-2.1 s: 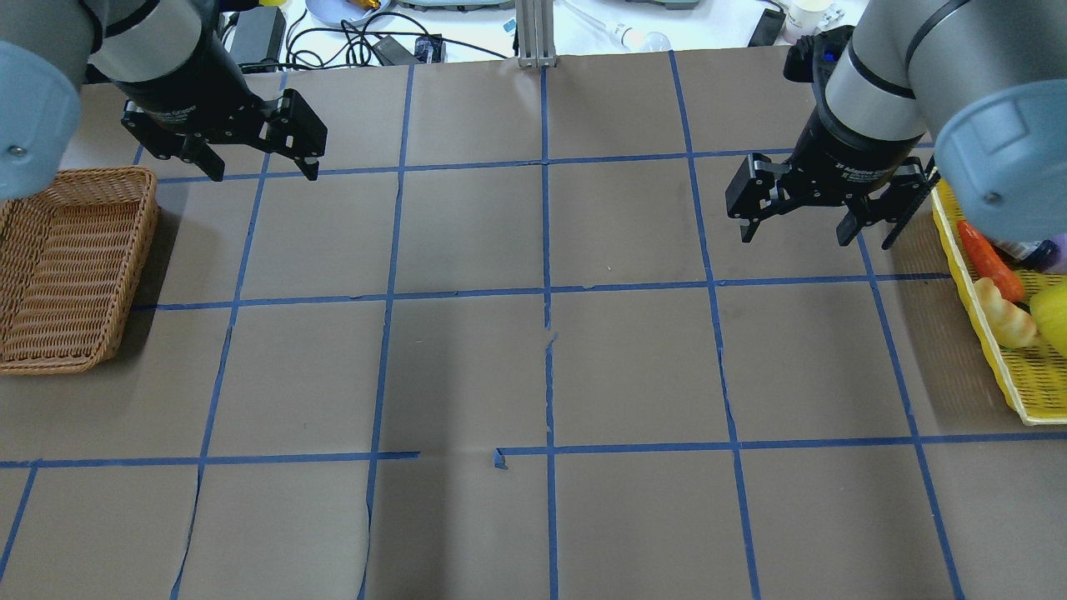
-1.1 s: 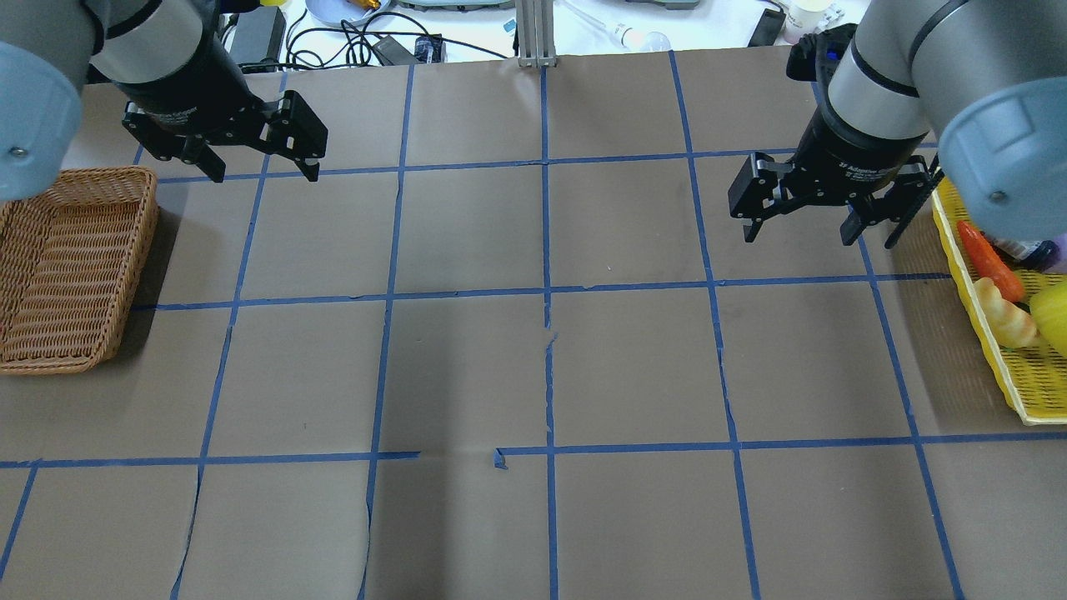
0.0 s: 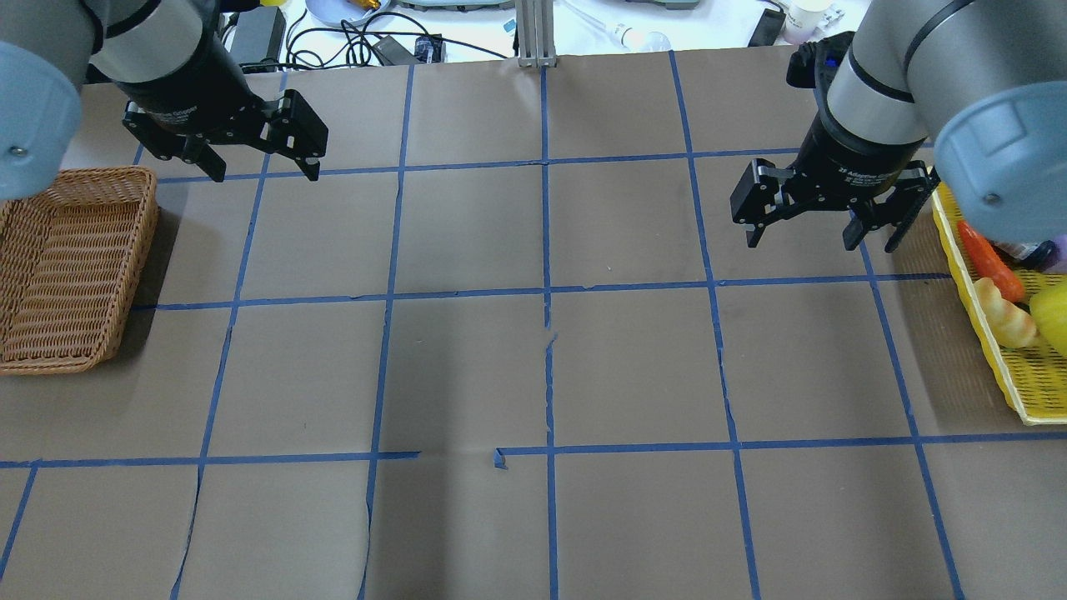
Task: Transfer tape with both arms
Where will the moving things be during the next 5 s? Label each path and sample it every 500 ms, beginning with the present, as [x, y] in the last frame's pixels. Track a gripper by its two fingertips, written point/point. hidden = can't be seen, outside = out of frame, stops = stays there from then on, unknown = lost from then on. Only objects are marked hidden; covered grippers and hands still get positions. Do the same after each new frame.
yellow tape roll: [1065, 317] [1065, 317] [1065, 317] [1065, 317] [1065, 316] [1065, 314] hidden [984, 247] [855, 266] [685, 292] [553, 315]
robot's right gripper: [755, 239]/[845, 241] [804, 219]/[893, 227] [989, 236]/outside outside [1065, 305]/outside [1063, 313]/outside outside [1001, 244]/[1018, 245] [789, 229]/[806, 231] [598, 258]/[613, 261] [519, 299]/[533, 303]

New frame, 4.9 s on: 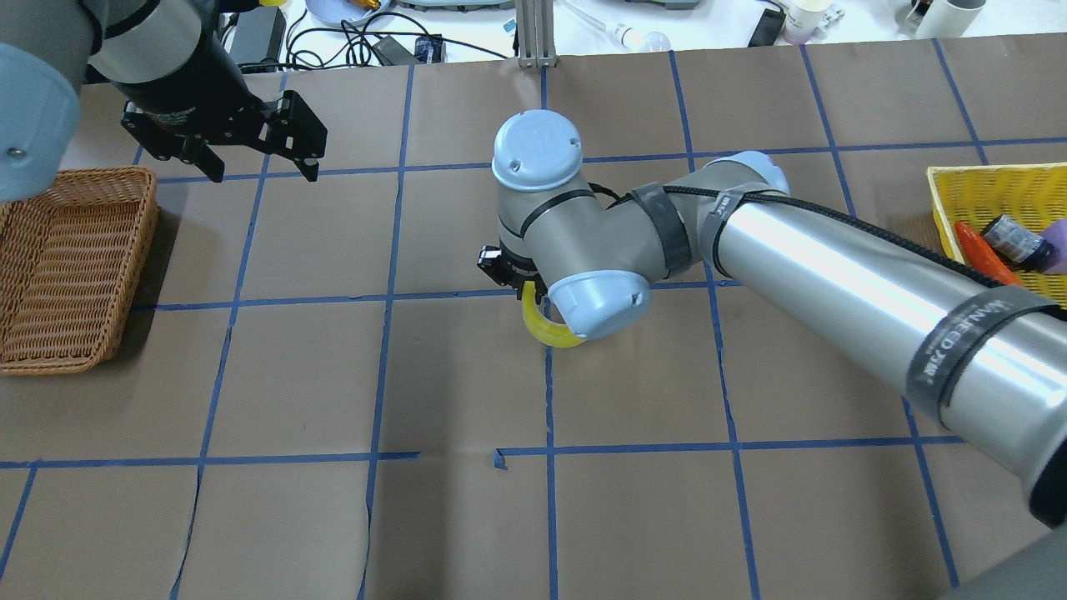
yellow tape roll: [557, 312] [540, 324] [535, 327] [537, 325] [537, 325] [537, 325] [537, 325] [536, 325] [504, 311] [446, 273] [326, 222]
robot's left gripper: [226, 176]/[312, 174] [228, 176]/[313, 174] [230, 179]/[315, 177] [305, 221]/[386, 217] [417, 299]/[487, 291] [472, 322]/[535, 312] [480, 321]/[536, 312] [490, 319]/[524, 313] [474, 319]/[487, 318] [425, 283]/[439, 281] [291, 208]/[306, 207]
robot's right gripper: [529, 291]/[543, 294] [498, 311]/[524, 317] [505, 262]/[567, 278] [626, 214]/[699, 226] [736, 217]/[819, 218] [776, 233]/[868, 226] [783, 239]/[876, 231] stops

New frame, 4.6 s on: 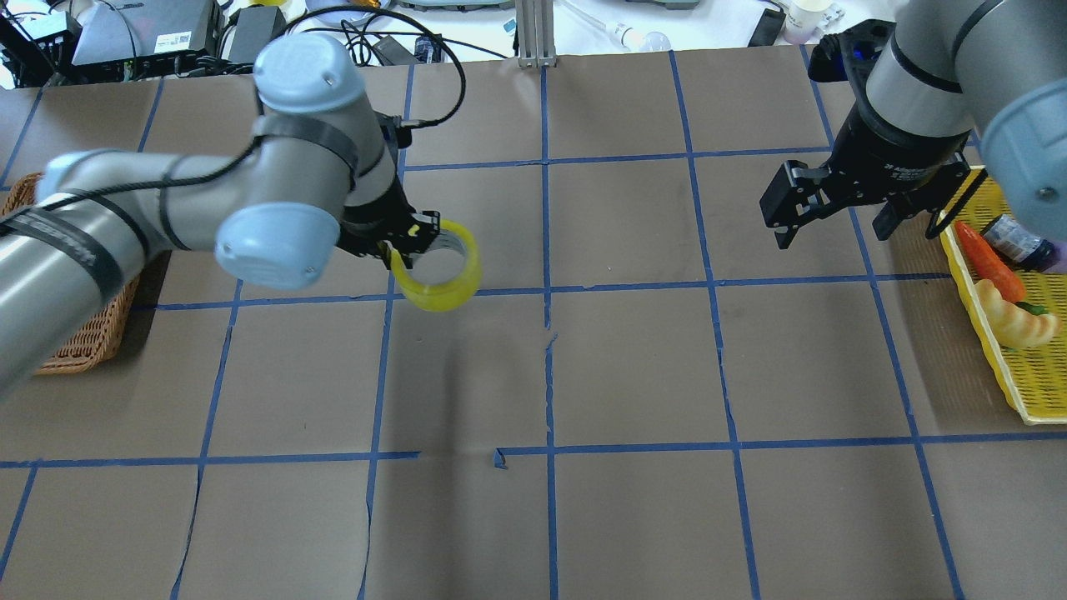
yellow tape roll: [435, 265] [299, 211] [123, 207] [45, 224] [68, 242] [83, 252] stops
robot's left gripper: [400, 267]/[414, 266] [259, 202]/[273, 202] [80, 200]/[93, 201] outside/[11, 213] [39, 233]/[50, 235] [35, 232]/[60, 238] [44, 197]/[92, 200] [145, 164]/[210, 157] [226, 166]/[302, 161] [266, 183]/[343, 178] [257, 180]/[340, 176]
robot's right gripper: [784, 240]/[877, 232] [784, 241]/[877, 233] [784, 241]/[876, 233] [783, 241]/[875, 233] [782, 241]/[873, 233] [781, 238]/[872, 231] [784, 227]/[876, 220] [778, 214]/[870, 208] [790, 214]/[882, 207] stops

